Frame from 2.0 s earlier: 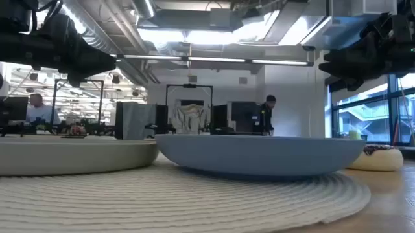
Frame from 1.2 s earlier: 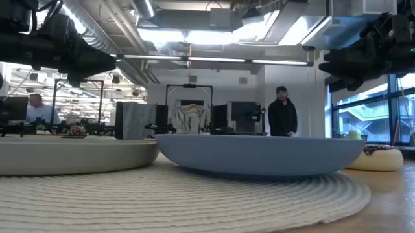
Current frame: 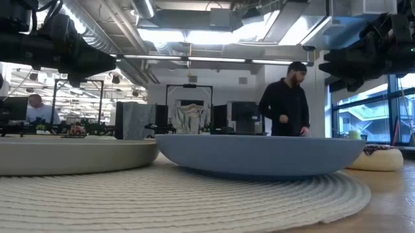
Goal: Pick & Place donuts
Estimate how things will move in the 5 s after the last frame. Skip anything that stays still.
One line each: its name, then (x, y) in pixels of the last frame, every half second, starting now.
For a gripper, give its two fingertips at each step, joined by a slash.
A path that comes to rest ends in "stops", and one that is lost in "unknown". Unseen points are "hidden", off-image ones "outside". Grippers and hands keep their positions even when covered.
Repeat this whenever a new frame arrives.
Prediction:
chocolate drizzled donut: (372, 158) (372, 158) (372, 158) (372, 158) (372, 158) (372, 158) (372, 158) (302, 108) (238, 104) (240, 123) (243, 126)
robot's right gripper: (322, 60)/(318, 69) (319, 37)/(316, 46) (273, 60)/(278, 66) (310, 108)/(313, 115) (344, 119)/(342, 125) (360, 154)/(354, 155) (359, 163)/(357, 163) (293, 109)/(293, 111) (239, 116)/(240, 119) (244, 132)/(245, 134) (247, 132)/(248, 135)

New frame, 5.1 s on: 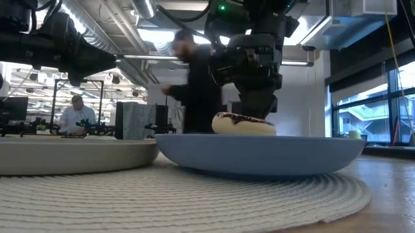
chocolate drizzled donut: (244, 126) (246, 140) stops
robot's left gripper: (116, 65)/(116, 60) (116, 65)/(116, 60) (116, 64)/(117, 58) (117, 63)/(117, 56) (116, 67)/(117, 52) (103, 76)/(108, 64) (20, 113)/(22, 108) outside outside outside (58, 117)/(58, 116)
robot's right gripper: (247, 132)/(248, 135) (249, 131)/(254, 139) (251, 117)/(256, 124) (259, 83)/(262, 87) (270, 73)/(275, 80) (271, 81)/(276, 87) stops

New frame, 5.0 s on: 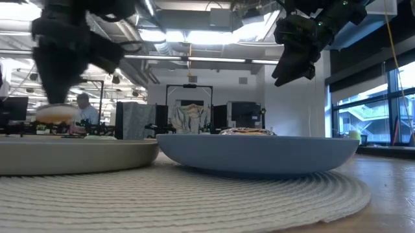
brown sprinkled donut: (57, 113) (84, 137) (96, 146) (98, 144) (98, 139) (97, 135) (99, 134) (102, 133) (99, 134) (105, 135) (105, 134)
robot's left gripper: (58, 117)/(58, 116) (83, 146)/(82, 147) (97, 148)/(97, 148) (97, 144)/(96, 145) (98, 134)/(98, 135) (98, 134)/(98, 135) (99, 135)/(99, 135) (103, 135)/(102, 135) (99, 136)/(100, 135) (94, 135)/(94, 136) (101, 135)/(102, 136)
robot's right gripper: (273, 78)/(275, 86) (273, 78)/(275, 86) (273, 78)/(276, 86) (273, 78)/(276, 86) (273, 78)/(275, 86) (273, 78)/(276, 86) (273, 78)/(275, 86) (273, 78)/(275, 86) (272, 78)/(275, 86) (272, 78)/(275, 86) (248, 58)/(249, 68)

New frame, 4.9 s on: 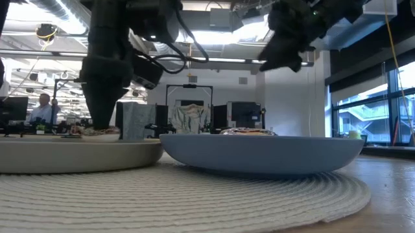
brown sprinkled donut: (101, 135) (125, 133) (118, 129) (110, 124) (105, 126) (106, 148) stops
robot's left gripper: (101, 135)/(101, 136) (123, 131)/(126, 133) (108, 119)/(111, 116) (104, 126)/(108, 124) (101, 127)/(105, 124) (104, 116)/(109, 111) (58, 81)/(64, 72) outside outside outside outside
robot's right gripper: (256, 60)/(257, 70) (224, 65)/(224, 75) (205, 46)/(204, 60) (145, 79)/(147, 90) (117, 102)/(121, 110) (124, 90)/(127, 99) (226, 66)/(223, 74) (243, 84)/(244, 89) (221, 53)/(221, 63) stops

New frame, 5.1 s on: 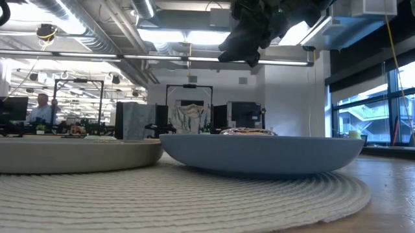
purple frosted donut: hidden hidden hidden hidden (73, 116) (62, 134) (64, 138) (60, 143) (56, 147) stops
robot's left gripper: outside outside outside outside (68, 120)/(71, 119) (53, 140)/(55, 140) (59, 142)/(62, 141) (50, 142)/(54, 141) (44, 143)/(55, 140) (70, 120)/(82, 114) (132, 70)/(141, 62)
robot's right gripper: (220, 50)/(220, 61) (220, 50)/(220, 61) (220, 51)/(220, 61) (220, 51)/(220, 61) (223, 54)/(222, 64) (225, 58)/(225, 68) (225, 58)/(225, 67) (225, 58)/(225, 67) (225, 58)/(225, 67) (241, 73)/(242, 82) (263, 105)/(271, 109)

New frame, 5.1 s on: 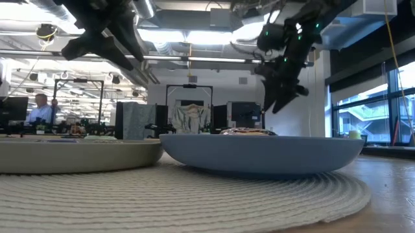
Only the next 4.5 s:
robot's left gripper: (133, 69)/(142, 62) (134, 74)/(143, 68) (135, 75)/(143, 69) (135, 75)/(143, 69) (135, 75)/(143, 69) (135, 75)/(143, 69) (150, 80)/(158, 73) stops
robot's right gripper: (265, 112)/(273, 115) (304, 130)/(311, 130) (337, 146)/(344, 144) (332, 151)/(339, 149) (334, 150)/(337, 149) (333, 145)/(335, 144) (322, 127)/(324, 126) (333, 141)/(340, 138) (338, 149)/(344, 146) (339, 152)/(342, 151)

